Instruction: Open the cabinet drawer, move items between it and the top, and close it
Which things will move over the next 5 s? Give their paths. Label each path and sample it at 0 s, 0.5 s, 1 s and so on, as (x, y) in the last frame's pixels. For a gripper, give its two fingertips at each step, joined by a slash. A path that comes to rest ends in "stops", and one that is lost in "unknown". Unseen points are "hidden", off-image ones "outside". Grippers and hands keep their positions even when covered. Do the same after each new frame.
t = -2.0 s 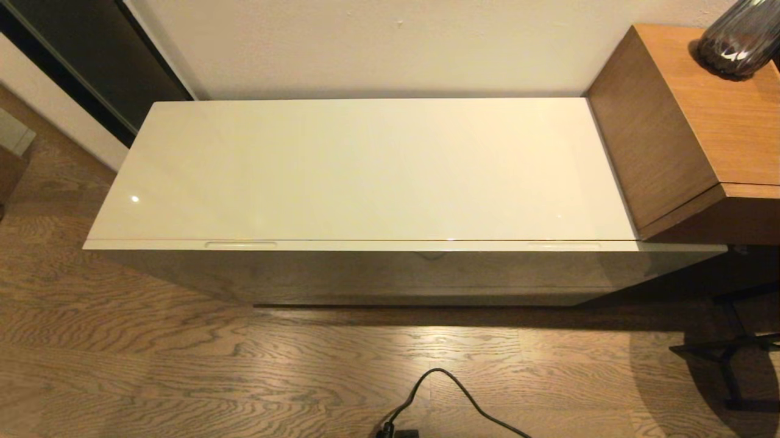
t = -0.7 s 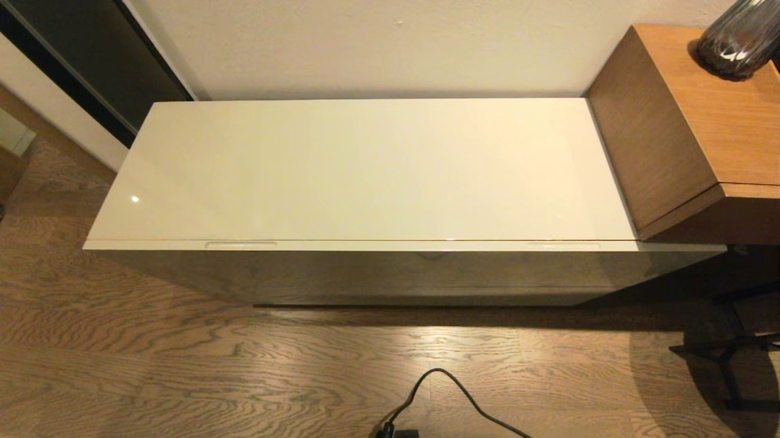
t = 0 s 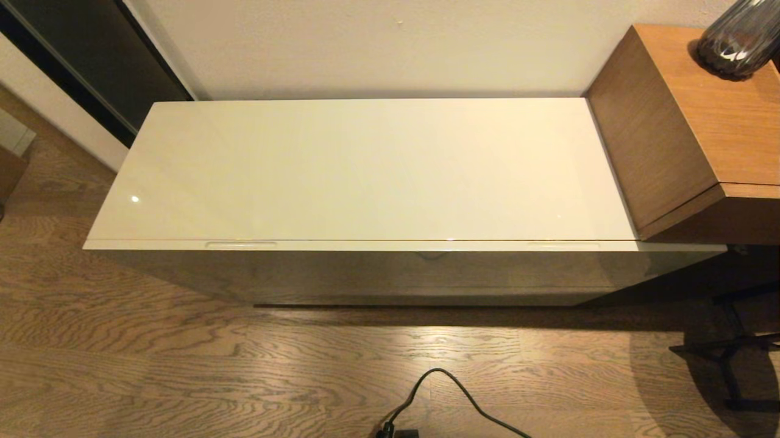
robot's right gripper: outside outside outside outside outside outside outside outside (634, 259)/(636, 259) (558, 231)/(559, 231) (556, 240)/(558, 241)

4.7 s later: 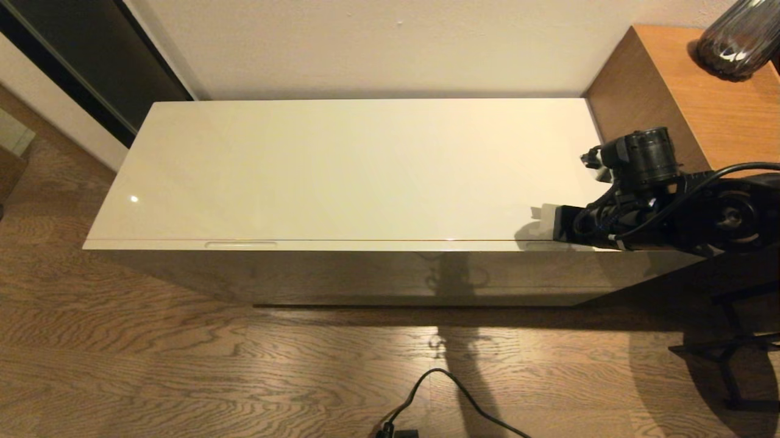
white cabinet drawer: (408, 265) (408, 268) (408, 268) (408, 265) (408, 265) (408, 265) (408, 269) (407, 284) (405, 308) (405, 324) (405, 328)
wrapped white slippers: hidden hidden hidden hidden hidden hidden hidden (535, 249) (539, 290) (544, 315) (545, 320)
wrapped white slippers: hidden hidden hidden hidden hidden hidden hidden (364, 250) (359, 291) (357, 314) (357, 318)
white and blue packet: hidden hidden hidden hidden hidden hidden hidden (441, 245) (438, 282) (439, 304) (439, 309)
black tape roll: hidden hidden hidden hidden hidden hidden hidden hidden (252, 298) (250, 310) (248, 315)
robot's right gripper: (554, 233)/(556, 233) (561, 251)/(562, 251) (567, 280)/(569, 280) (578, 271)/(580, 271) (555, 233)/(556, 234) (557, 240)/(559, 241) (561, 263)/(563, 263) (581, 308)/(583, 309) (625, 337)/(627, 337) (648, 351)/(650, 352) (614, 372)/(616, 372)

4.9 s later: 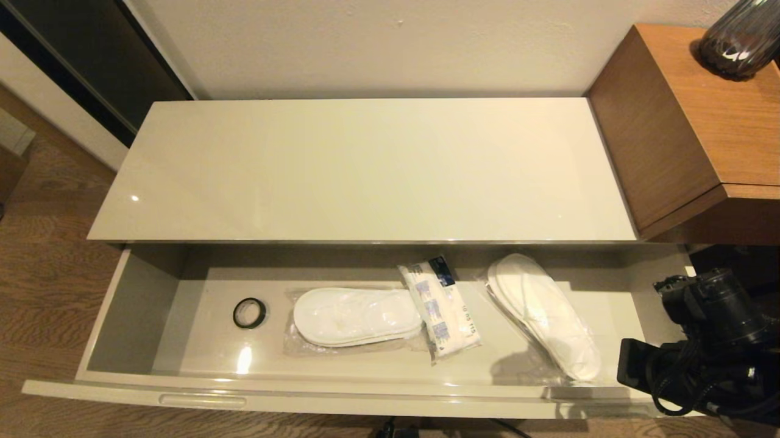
robot's right gripper: (616, 368)/(618, 368) (616, 393)/(618, 394) (640, 416)/(642, 416) (679, 415)/(681, 416) outside outside outside (675, 355)/(677, 354) (615, 337)/(618, 335) (600, 352)/(632, 331) (561, 363)/(601, 331)

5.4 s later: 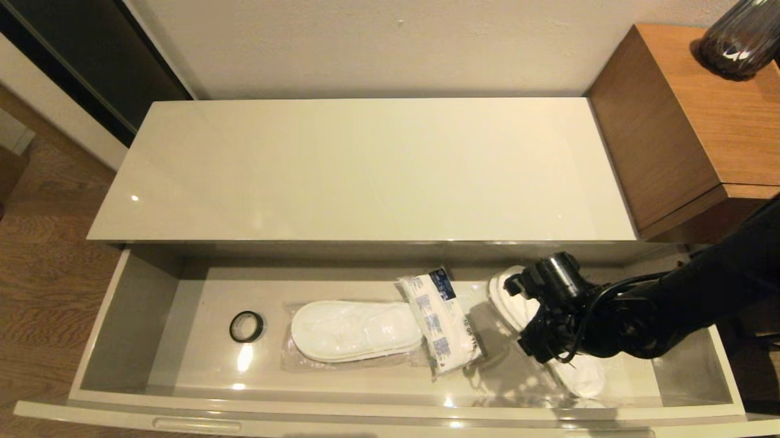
wrapped white slippers: (547, 333) (547, 333) (548, 333) (552, 334) (568, 336) (598, 335) (630, 333) (646, 321) (603, 235) (572, 183) (553, 158)
robot's right gripper: (518, 343)/(560, 315) (515, 347)/(557, 322) (511, 332)/(553, 310) (517, 331)/(550, 311) (544, 318)/(552, 313) (571, 317)/(580, 312) (602, 318)/(611, 311) (617, 310)/(624, 300) (578, 223)/(585, 214) (526, 155)/(533, 146) (525, 149)/(531, 141)

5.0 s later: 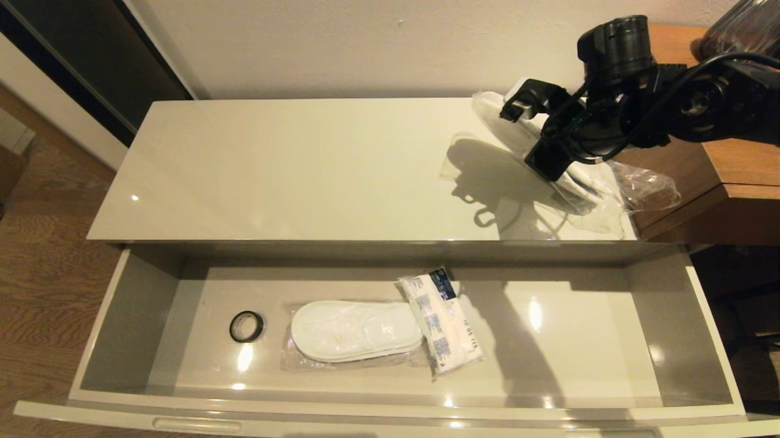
wrapped white slippers: (553, 158) (542, 170) (535, 178) stops
robot's right gripper: (525, 149)/(531, 141) (521, 170)/(543, 140) (545, 220)/(572, 178) (547, 269)/(592, 235) (496, 315)/(563, 293) (514, 328)/(547, 316) (526, 341)/(530, 339) (469, 353)/(510, 338) (427, 355)/(476, 337) (421, 353)/(471, 336) (422, 340)/(471, 326)

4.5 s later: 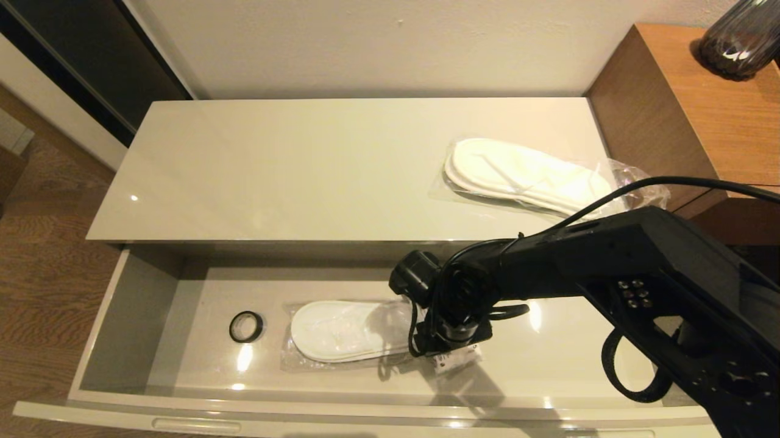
white and blue packet: (440, 321) (440, 321) (440, 321) (441, 321) (446, 318) (465, 320) (488, 320) (504, 293) (510, 252) (482, 205) (460, 183)
robot's right gripper: (421, 351)/(471, 334) (422, 340)/(471, 325) (418, 335)/(465, 321) (422, 330)/(464, 316) (446, 320)/(456, 316) (471, 319)/(479, 315) (492, 322)/(500, 316) (506, 295)/(513, 287) (507, 236)/(516, 228) (477, 197)/(486, 190) (455, 173)/(463, 166)

